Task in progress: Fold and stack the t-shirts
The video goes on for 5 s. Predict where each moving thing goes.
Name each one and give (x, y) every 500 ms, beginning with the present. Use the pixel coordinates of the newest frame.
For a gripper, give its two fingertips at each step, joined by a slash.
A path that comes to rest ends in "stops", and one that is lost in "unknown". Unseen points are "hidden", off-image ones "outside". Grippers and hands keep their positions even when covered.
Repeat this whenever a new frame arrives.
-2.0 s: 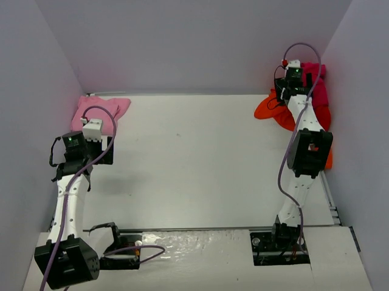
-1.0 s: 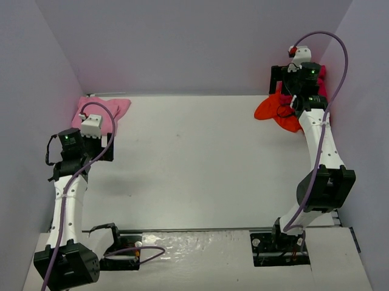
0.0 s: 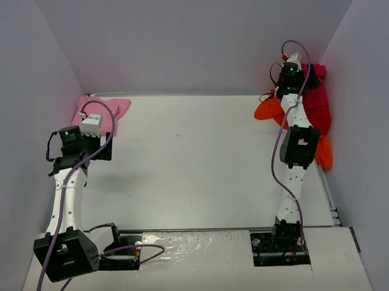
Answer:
crimson t-shirt: (311, 85) (308, 88) (290, 92) (247, 144) (239, 159) (238, 163) stops
left gripper: (84, 133)/(108, 132) (84, 132)/(108, 132) (85, 130)/(109, 129) (85, 127)/(109, 126) (91, 126)/(114, 129) (120, 129)/(140, 138) (129, 122)/(146, 133) (125, 135)/(143, 145) (125, 136)/(144, 147) (124, 131)/(144, 140) (126, 124)/(146, 133)
right gripper: (292, 71)/(312, 64) (296, 71)/(304, 69) (295, 61)/(298, 61) (264, 106)/(266, 105) (242, 137)/(244, 135) (246, 141)/(263, 127) (255, 121)/(277, 110) (224, 111)/(241, 101) (235, 127)/(249, 119) (228, 136)/(242, 127) (232, 131)/(234, 130)

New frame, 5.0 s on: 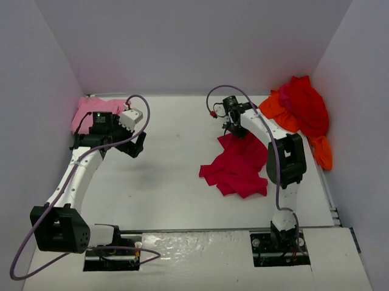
crimson t-shirt: (239, 164) (227, 124) (233, 145) (233, 149) (233, 151) (233, 151) (232, 150) (232, 151) (199, 136) (165, 130) (162, 130)
left gripper: (126, 124)/(146, 133) (150, 96)/(168, 105) (179, 110)/(192, 121) (194, 111)/(207, 123) (200, 108)/(212, 119) (199, 103)/(214, 114) (210, 111)/(223, 122) (220, 115)/(225, 120) (163, 84)/(165, 87) (142, 72)/(142, 75) (140, 72)/(141, 75)
right gripper: (232, 131)/(234, 130) (244, 85)/(247, 83) (240, 95)/(242, 93) (239, 102)/(241, 101) (238, 107)/(241, 105) (238, 105)/(241, 103) (236, 101)/(238, 99) (232, 108)/(244, 99) (229, 124)/(245, 111) (219, 149)/(232, 133) (188, 167)/(193, 153)

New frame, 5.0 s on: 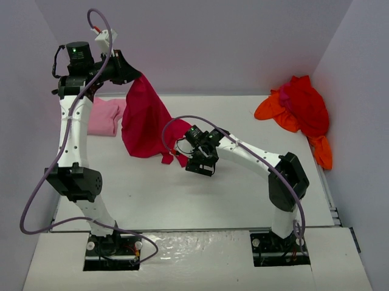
crimson t-shirt: (162, 130) (161, 130) (159, 130) (158, 130) (158, 131) (145, 120) (141, 114) (147, 112) (164, 123) (168, 147) (163, 146)
left gripper: (140, 72)/(141, 75) (137, 78)/(138, 81) (133, 81)/(133, 84) (131, 81)/(131, 84) (129, 83)/(129, 86) (94, 76)/(94, 80) (59, 62)/(61, 66) (38, 51)/(41, 54) (52, 61)/(55, 65) (68, 73)/(71, 78) (57, 70)/(60, 74)
right gripper: (186, 169)/(190, 154) (177, 166)/(182, 153) (168, 171)/(173, 158) (163, 178)/(167, 164) (162, 167)/(164, 161) (190, 133)/(191, 131) (222, 104)/(224, 102) (252, 85)/(256, 83) (287, 91)/(291, 89) (289, 106)/(293, 103) (262, 103)/(266, 100)

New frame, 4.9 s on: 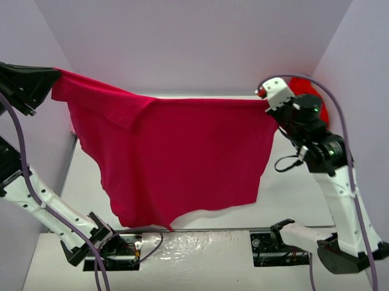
crimson t-shirt: (166, 150) (152, 130) (138, 105) (144, 118) (180, 150) (235, 161) (249, 162) stops
left gripper: (58, 70)/(61, 74) (51, 71)/(53, 75) (32, 58)/(34, 62) (42, 42)/(46, 47) outside (63, 45)/(67, 50) (80, 71)/(83, 75) (84, 82)/(87, 87) (81, 66)/(87, 75) (93, 61)/(96, 68) (145, 82)/(149, 91)
right gripper: (268, 104)/(272, 101) (239, 99)/(242, 97) (235, 88)/(238, 86) (250, 84)/(253, 81) (258, 86)/(261, 84) (260, 88)/(263, 86) (260, 90)/(263, 88) (257, 92)/(260, 90) (256, 93)/(259, 91) stops

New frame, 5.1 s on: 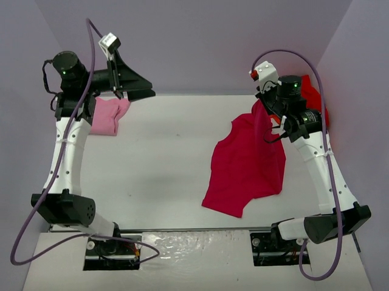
crimson t-shirt: (249, 162) (249, 162) (249, 162) (249, 162) (249, 162) (249, 162) (249, 162) (248, 162) (247, 162) (247, 162) (231, 163)
left gripper: (152, 85)/(156, 94) (98, 21)/(111, 44) (28, 28)/(46, 28) (71, 74)/(90, 81) (102, 83)/(119, 86) (135, 93)/(147, 94) (177, 101)/(182, 103) (204, 109)/(207, 111) (223, 114)/(225, 116) (229, 126)/(231, 128) (213, 134)/(215, 135)
right gripper: (256, 96)/(259, 94) (257, 96)/(260, 94) (257, 96)/(260, 94) (259, 99)/(262, 97) (259, 101)/(262, 99) (258, 104)/(261, 102) (261, 109)/(264, 107) (263, 122)/(267, 120) (264, 125)/(293, 108) (262, 126)/(303, 102) (260, 127)/(300, 104)

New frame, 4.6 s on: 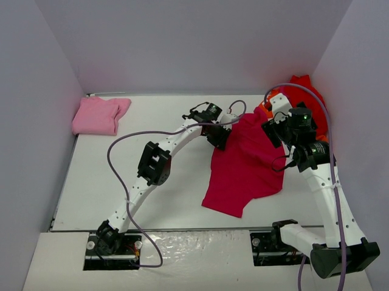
crimson t-shirt: (247, 162) (225, 163) (203, 165) (194, 165) (194, 165) (194, 165) (195, 166) (203, 165) (220, 154) (221, 153) (222, 157)
left gripper: (229, 130)/(230, 132) (208, 135)/(210, 137) (186, 140)/(189, 142) (183, 134)/(186, 135) (191, 121)/(193, 123) (189, 127)/(191, 129) (188, 127)/(190, 129) (179, 136)/(181, 138) (159, 144)/(161, 145) (164, 110)/(167, 111) (182, 124)/(185, 126)
right gripper: (262, 126)/(302, 102) (260, 127)/(300, 104) (258, 129)/(298, 106) (250, 129)/(283, 108) (233, 128)/(256, 112) (205, 136)/(220, 125) (209, 139)/(213, 136) (228, 143)/(230, 140) (267, 135)/(269, 133) (275, 117)/(278, 116) (273, 109)/(276, 108)

